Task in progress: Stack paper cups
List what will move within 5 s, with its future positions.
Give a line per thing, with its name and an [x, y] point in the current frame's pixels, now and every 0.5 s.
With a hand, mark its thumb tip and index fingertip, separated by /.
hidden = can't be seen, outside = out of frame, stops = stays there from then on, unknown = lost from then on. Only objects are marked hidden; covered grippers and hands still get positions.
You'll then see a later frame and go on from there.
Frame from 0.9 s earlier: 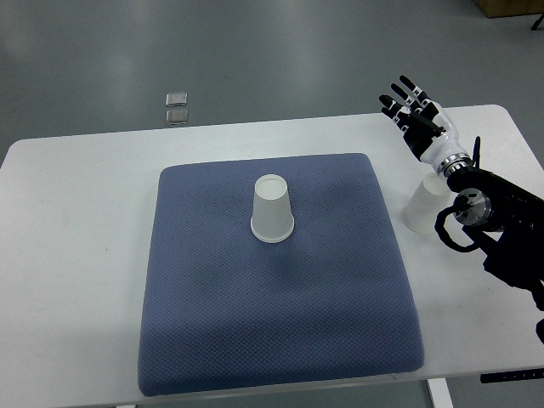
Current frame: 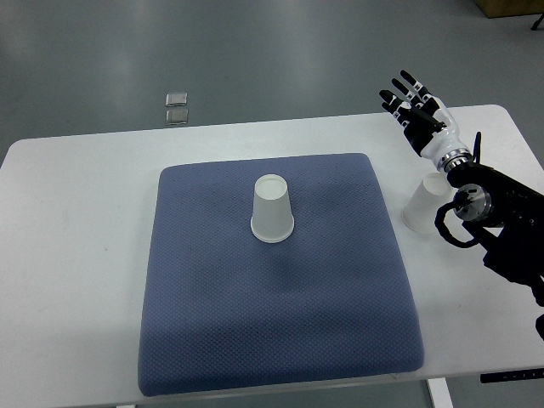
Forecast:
white paper cup: [427, 204] [427, 204] [427, 204] [427, 204] [427, 204] [427, 204] [427, 204] [427, 202] [428, 201] [424, 186] [396, 148]
five-fingered robot hand: [402, 106]/[382, 105] [409, 77]/[387, 70] [409, 88]/[389, 58] [421, 152]/[395, 99] [453, 197]/[408, 158] [444, 210]/[400, 173] [442, 215]/[402, 179] [438, 212]/[405, 184] [434, 210]/[409, 189] [428, 196]/[407, 178] [400, 158]/[376, 141]

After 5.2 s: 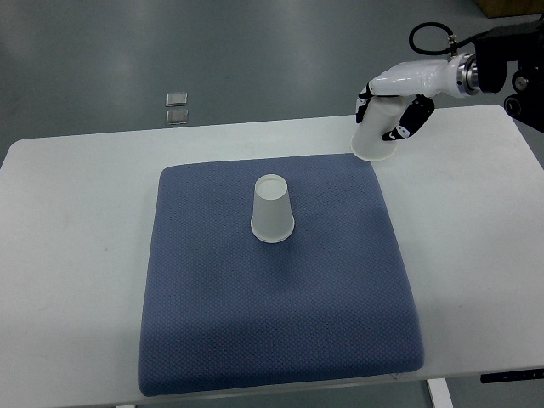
white paper cup: [378, 127] [313, 137] [285, 155] [278, 163] [276, 165] [269, 168] [267, 172] [268, 184] [271, 202] stops
five-fingered robot hand: [382, 138]/[357, 122] [321, 146]/[289, 134] [292, 163]/[260, 154] [284, 172]/[253, 163] [282, 174]/[252, 165] [276, 178]/[243, 167] [276, 182]/[237, 168] [282, 184]/[237, 163] [293, 184]/[241, 155] [308, 150]/[270, 105] [325, 110]/[306, 73]

